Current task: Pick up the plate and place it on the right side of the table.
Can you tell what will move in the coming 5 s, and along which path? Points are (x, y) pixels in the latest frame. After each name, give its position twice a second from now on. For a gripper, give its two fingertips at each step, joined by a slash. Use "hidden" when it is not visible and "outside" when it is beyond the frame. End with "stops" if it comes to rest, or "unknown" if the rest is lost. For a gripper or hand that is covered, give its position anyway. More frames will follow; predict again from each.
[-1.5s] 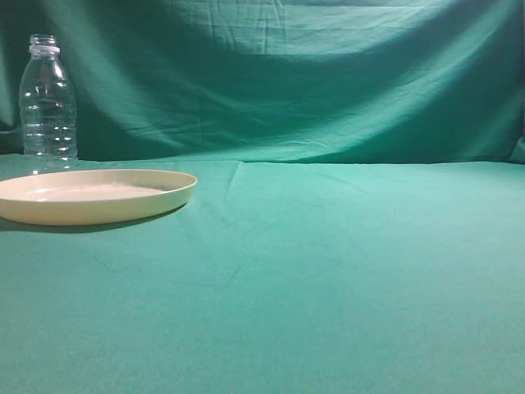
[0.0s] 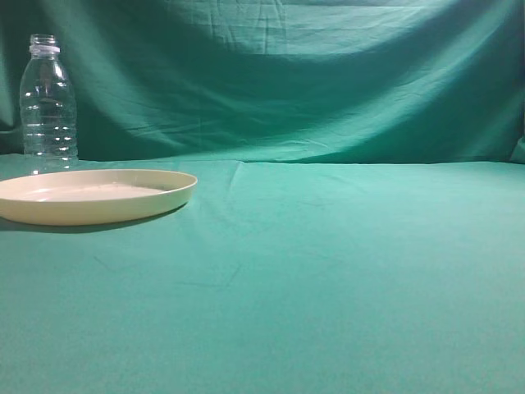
cream round plate: (92, 196) (92, 196) (92, 196) (92, 196) (91, 196) (91, 196) (109, 189) (179, 152) (368, 126) (491, 166) (501, 194)
black robot gripper: outside outside outside (244, 107)/(256, 108) (214, 140)/(234, 142) (183, 175)/(210, 179) (192, 175)/(212, 177) (256, 120)/(264, 119) outside outside outside

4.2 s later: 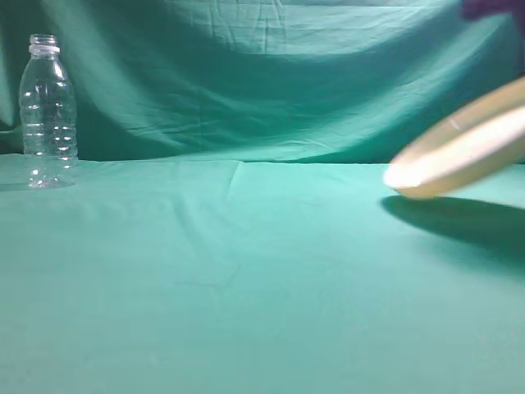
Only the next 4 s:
cream round plate: (479, 135) (500, 191) (501, 196) (501, 200) stops

